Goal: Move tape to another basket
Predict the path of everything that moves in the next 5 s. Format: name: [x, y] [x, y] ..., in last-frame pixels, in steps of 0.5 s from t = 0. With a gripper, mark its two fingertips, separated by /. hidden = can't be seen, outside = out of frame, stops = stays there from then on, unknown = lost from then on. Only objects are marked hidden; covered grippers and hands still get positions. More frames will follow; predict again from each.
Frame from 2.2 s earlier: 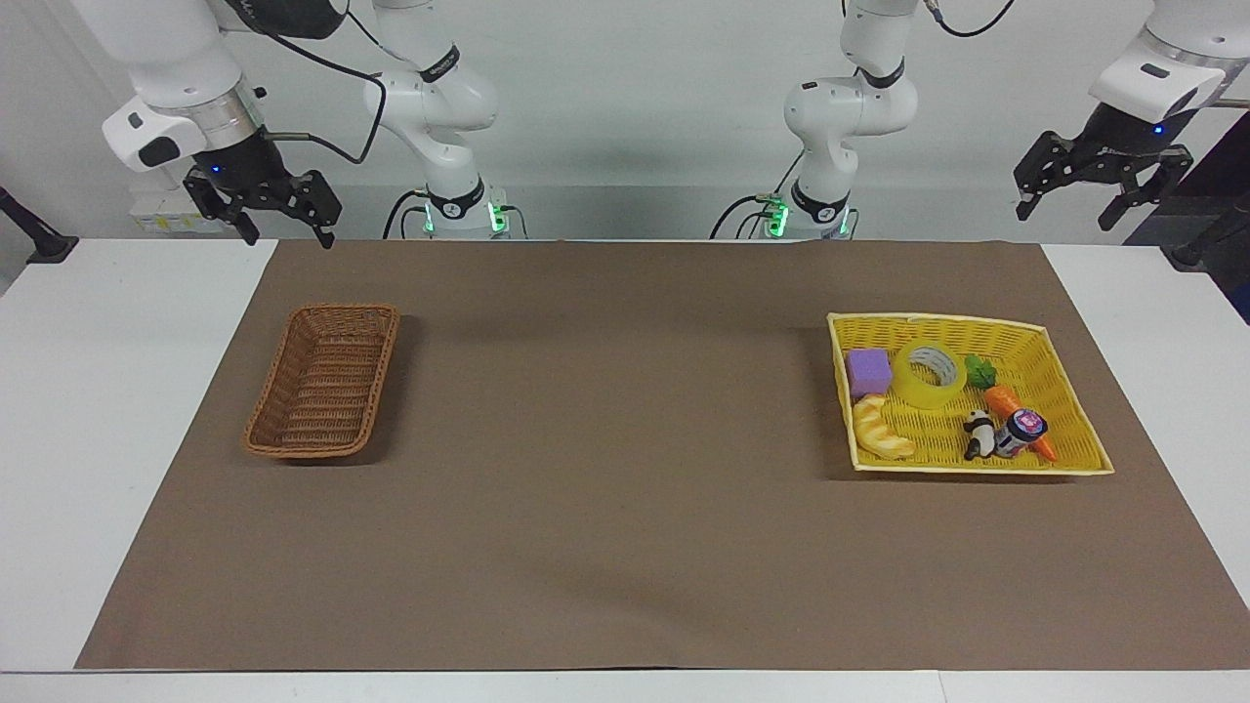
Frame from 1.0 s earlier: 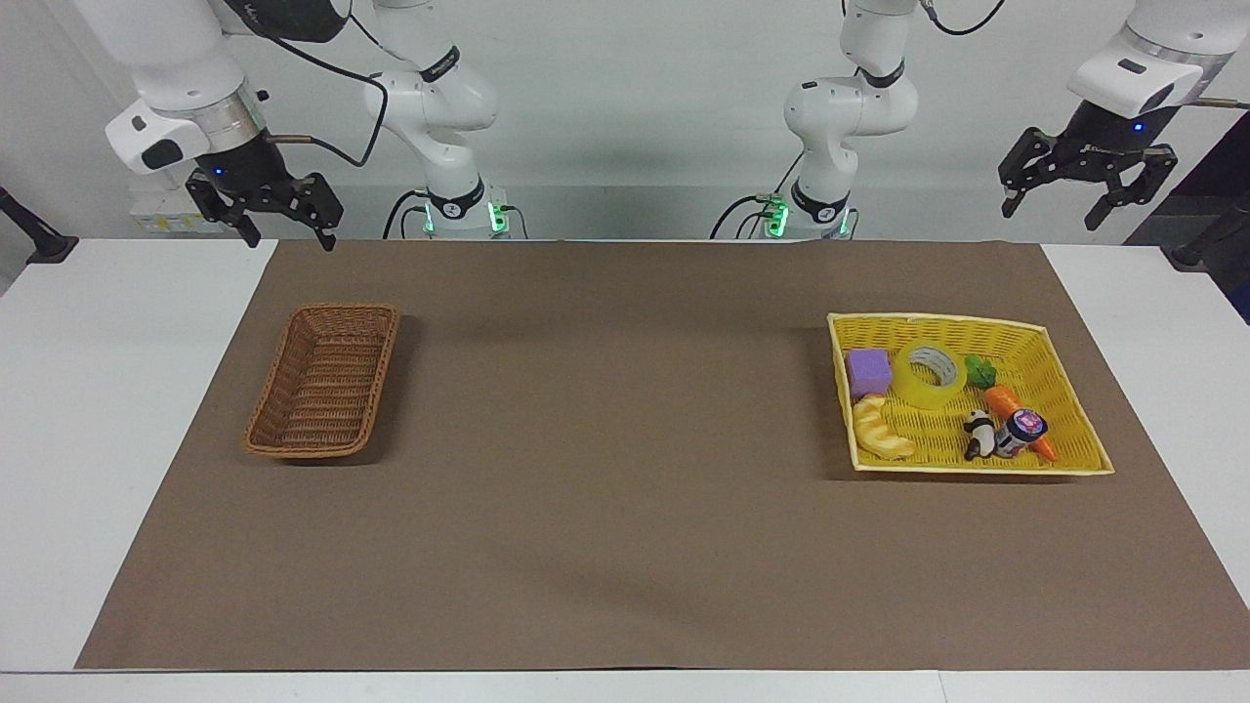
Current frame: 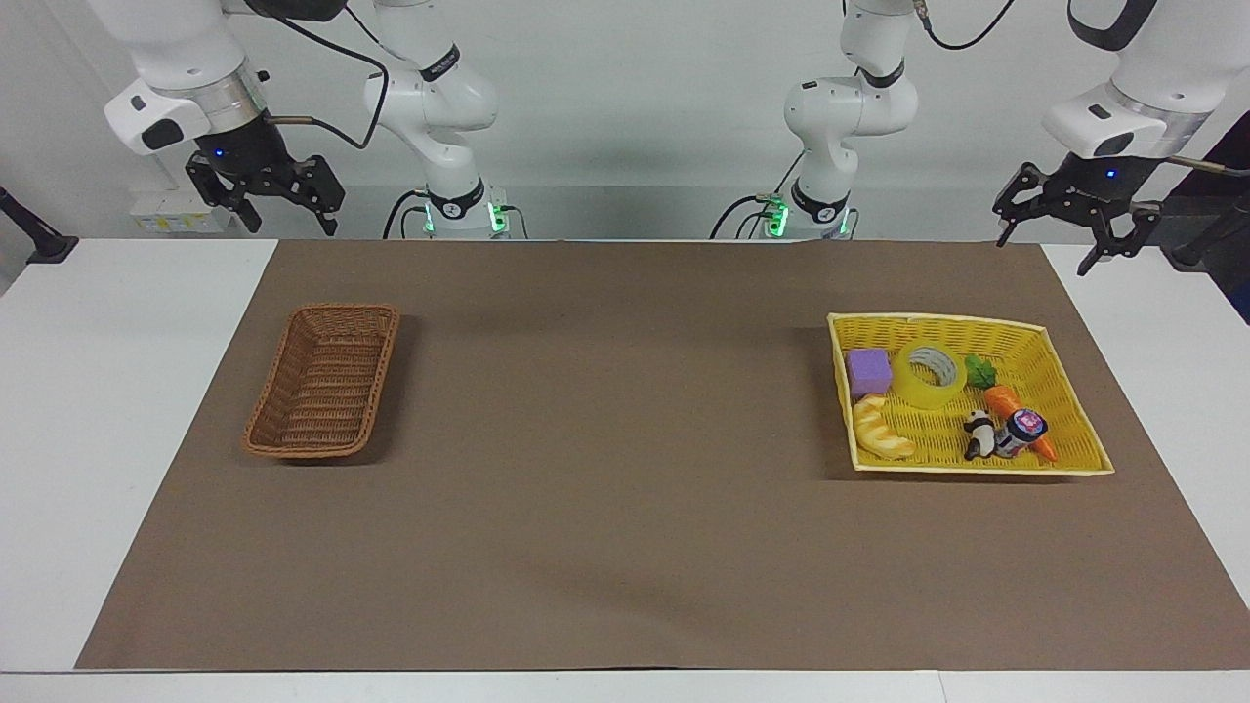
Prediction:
yellow tape roll: [930, 373] [930, 373] [930, 373] [930, 373] [930, 373] [929, 374] [928, 362] [887, 338] [788, 328] [708, 328] [644, 332]
robot's left gripper: [1005, 244]/[1080, 269] [986, 285]/[1047, 320] [970, 317]/[1016, 358] [947, 366]/[985, 408] [929, 380]/[963, 420] [935, 397]/[945, 408] [946, 391]/[955, 400] [919, 355]/[930, 363] [802, 346]/[814, 352] [718, 337]/[730, 340] [659, 342]/[670, 343]
robot's right gripper: [258, 226]/[329, 230] [262, 227]/[333, 230] [264, 227]/[335, 230] [264, 227]/[335, 230] [265, 227]/[336, 230] [264, 227]/[334, 230] [265, 227]/[336, 230] [283, 238]/[351, 237] [334, 274]/[393, 267] [394, 307]/[441, 297] [463, 335]/[502, 320]

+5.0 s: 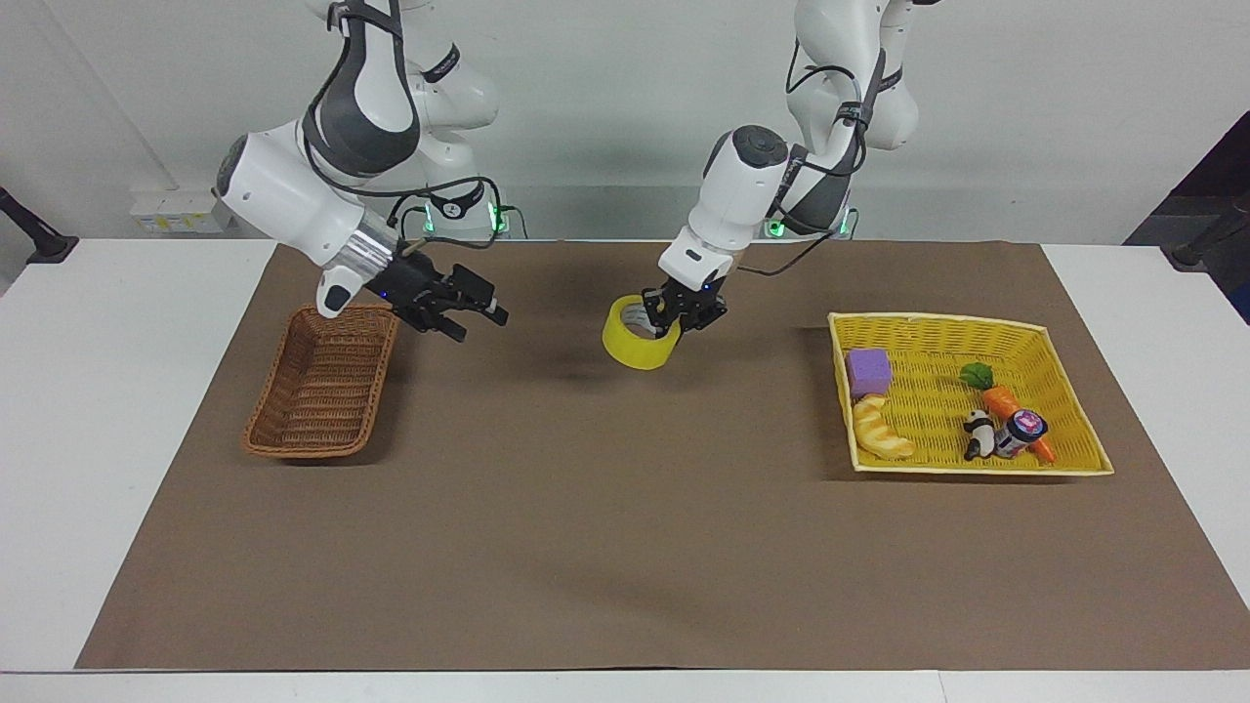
yellow tape roll: [641, 332] [620, 336] [611, 334] [603, 336] [600, 338] [597, 339] [595, 339] [576, 342] [532, 347] [457, 349] [389, 348]
robot's left gripper: [657, 342]/[669, 343] [638, 345]/[650, 345] [628, 342]/[640, 342] [619, 343]/[630, 343] [617, 345]/[629, 345] [615, 346]/[640, 347] [619, 347]/[669, 349] [726, 328]/[781, 335] [890, 323]/[954, 332] [1010, 258]/[1084, 265] [1014, 243]/[1090, 249]
robot's right gripper: [467, 337]/[506, 322] [530, 356]/[569, 342] [550, 352]/[585, 335] [571, 347]/[608, 328] [588, 347]/[601, 341] [591, 348]/[591, 348] [590, 348]/[590, 348] [564, 350]/[564, 350] [522, 354]/[522, 354] [435, 353]/[435, 353] [385, 354]/[385, 354]

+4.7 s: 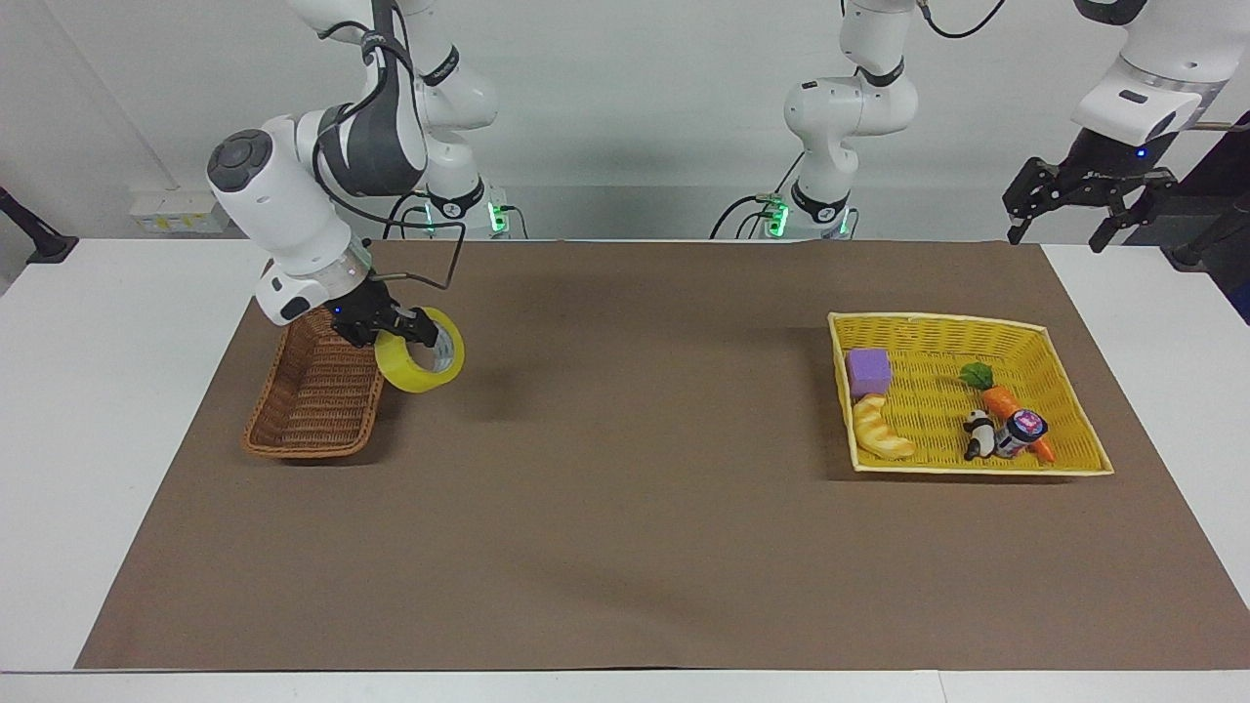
yellow tape roll: [418, 350] [366, 347] [337, 349] [329, 353] [328, 365] [321, 385] stops
robot's right gripper: [406, 353]/[406, 353] [360, 352]/[360, 352] [317, 349]/[317, 349] [304, 356]/[330, 354] [271, 359]/[329, 354] [262, 354]/[320, 351] [262, 359]/[323, 355] [291, 362]/[355, 364] [271, 300]/[344, 303] [276, 234]/[350, 238] [278, 235]/[351, 232]

